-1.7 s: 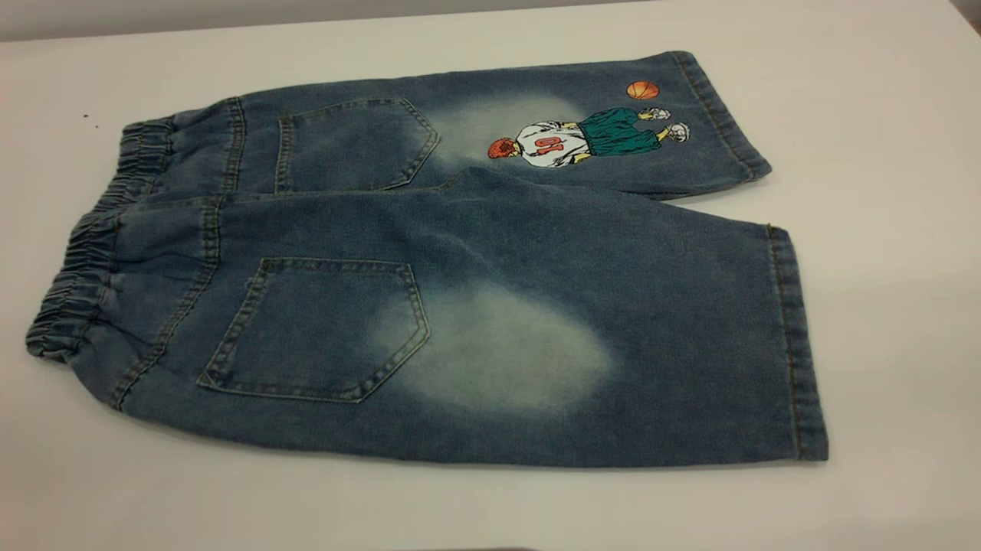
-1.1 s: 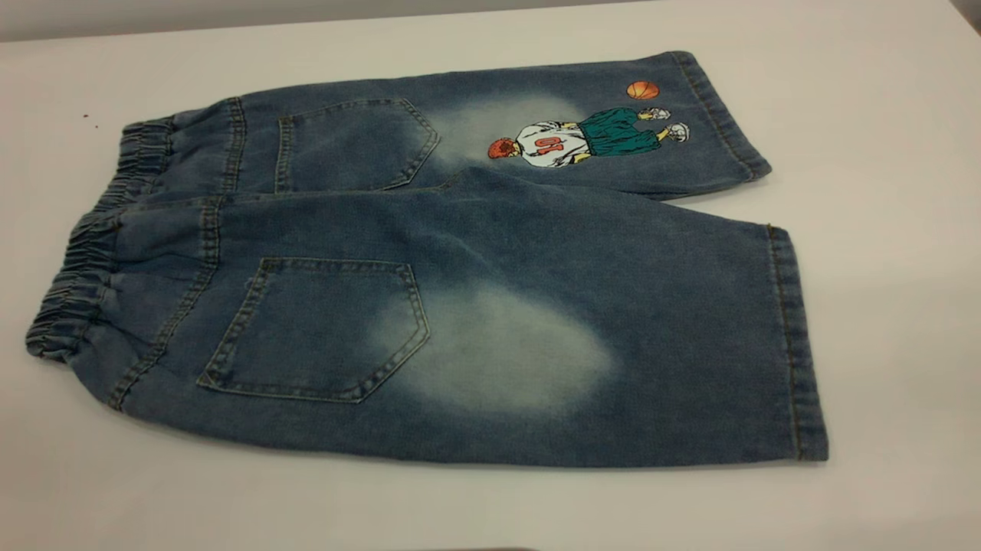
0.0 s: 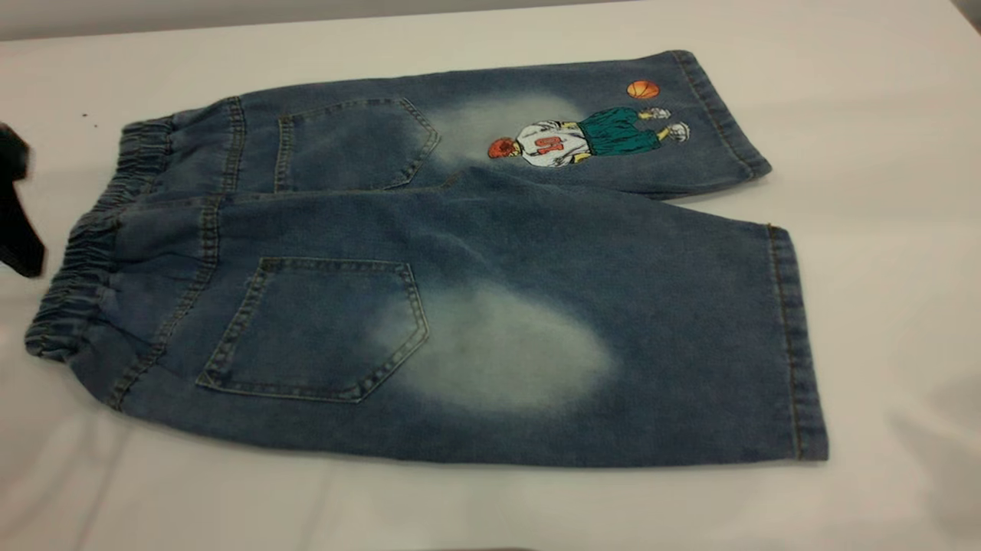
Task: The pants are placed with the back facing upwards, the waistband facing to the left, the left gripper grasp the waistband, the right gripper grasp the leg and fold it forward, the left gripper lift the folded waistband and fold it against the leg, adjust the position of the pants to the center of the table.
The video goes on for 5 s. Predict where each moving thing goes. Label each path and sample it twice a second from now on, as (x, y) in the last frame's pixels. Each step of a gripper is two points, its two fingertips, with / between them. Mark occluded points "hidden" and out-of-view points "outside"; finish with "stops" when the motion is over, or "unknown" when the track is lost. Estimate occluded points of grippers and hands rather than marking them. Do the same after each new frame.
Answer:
blue denim pants: (440, 268) (440, 268) (445, 267) (456, 266) (452, 260) (450, 257) (435, 247) (428, 196) (429, 135) (426, 121) (422, 125)
left gripper: (35, 275)/(0, 291) (82, 329)/(15, 341) (118, 337)/(52, 343) (134, 276)/(116, 274) (129, 235)/(110, 232) (127, 209)/(107, 208) (112, 193)/(91, 192) (108, 137)/(86, 139) (105, 86)/(79, 91) (136, 73)/(115, 80) (150, 70)/(121, 78)
right gripper: outside outside outside (829, 404)/(959, 381) (771, 464)/(872, 459) (738, 499)/(804, 511) (707, 428)/(743, 440) (705, 215)/(722, 224) (734, 35)/(750, 41) (733, 18)/(749, 22) (678, 24)/(707, 29)

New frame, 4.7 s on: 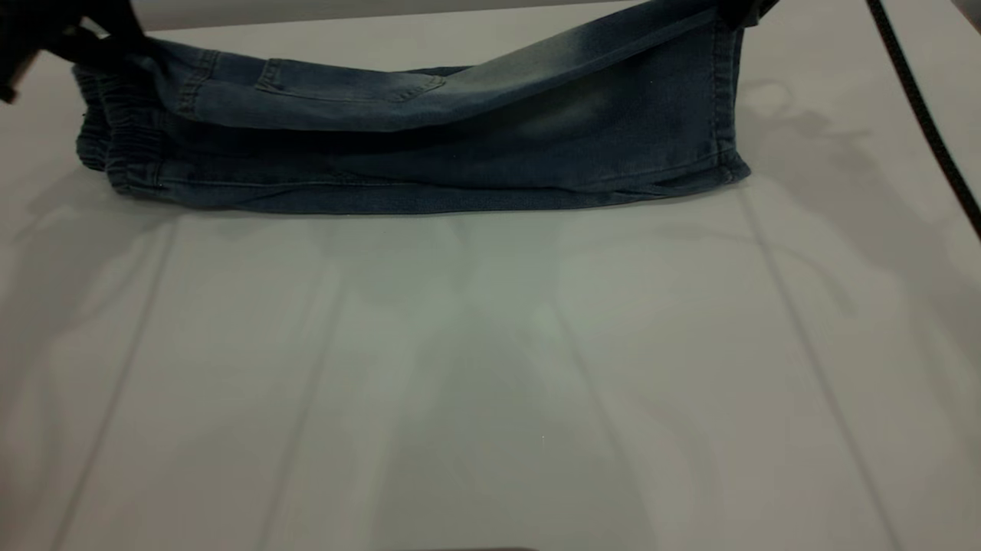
blue denim pants: (425, 122) (421, 126) (418, 130) (414, 133) (416, 133) (372, 126) (351, 122) (380, 126) (409, 131) (430, 136) (442, 141)
left gripper: (156, 70)/(139, 78) (147, 69)/(111, 79) (137, 68)/(83, 79) (128, 67)/(55, 80) (152, 122)/(114, 136) outside outside outside outside outside outside
right gripper: (727, 23)/(742, 26) (650, 24)/(687, 30) (574, 25)/(632, 34) (498, 26)/(577, 38) (471, 45)/(552, 55) outside outside outside outside outside outside

